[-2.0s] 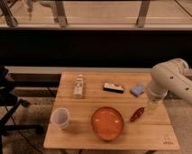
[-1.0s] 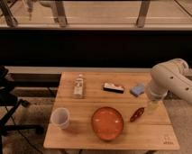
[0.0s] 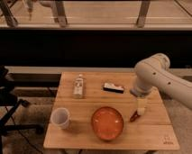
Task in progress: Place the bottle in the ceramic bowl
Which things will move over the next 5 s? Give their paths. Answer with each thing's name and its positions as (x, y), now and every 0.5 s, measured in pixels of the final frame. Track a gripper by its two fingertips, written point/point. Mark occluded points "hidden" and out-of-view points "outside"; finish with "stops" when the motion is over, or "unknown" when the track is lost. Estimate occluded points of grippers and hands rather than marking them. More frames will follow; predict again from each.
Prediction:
robot's right gripper: (139, 111)/(132, 85) (134, 107)/(126, 82) (127, 104)/(118, 79) (120, 103)/(110, 79) (118, 100)/(105, 76) (115, 96)/(101, 73) (112, 93)/(96, 72) (109, 90)/(92, 70) (106, 89)/(88, 70) (104, 88)/(85, 69) (102, 86)/(83, 69)

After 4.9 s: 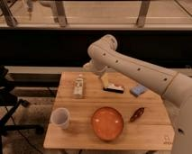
robot's right gripper: (103, 87)/(83, 70) (101, 85)/(82, 69) (99, 84)/(78, 69) (97, 84)/(76, 70) (95, 83)/(75, 71) (93, 83)/(73, 72) (92, 83)/(71, 73) (91, 84)/(70, 75) (91, 85)/(70, 77) (91, 87)/(70, 79) (90, 88)/(70, 81)

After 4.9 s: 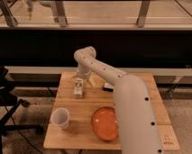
robot's right gripper: (90, 88)/(70, 81) (90, 89)/(70, 82) (90, 89)/(70, 83) (91, 90)/(71, 84) (91, 90)/(71, 84) (91, 90)/(71, 84) (91, 89)/(72, 83) (92, 89)/(72, 83) (92, 89)/(73, 83) (92, 88)/(74, 83) (92, 88)/(74, 83)

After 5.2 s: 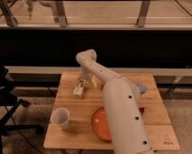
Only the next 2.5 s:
clear plastic bottle: (80, 87) (84, 88) (85, 88) (88, 87) (89, 87) (91, 87)
robot's right gripper: (92, 88)/(75, 83) (91, 88)/(77, 84) (88, 86)/(83, 84) (88, 83)/(87, 83) (89, 83)/(88, 83) (91, 83)/(90, 83)

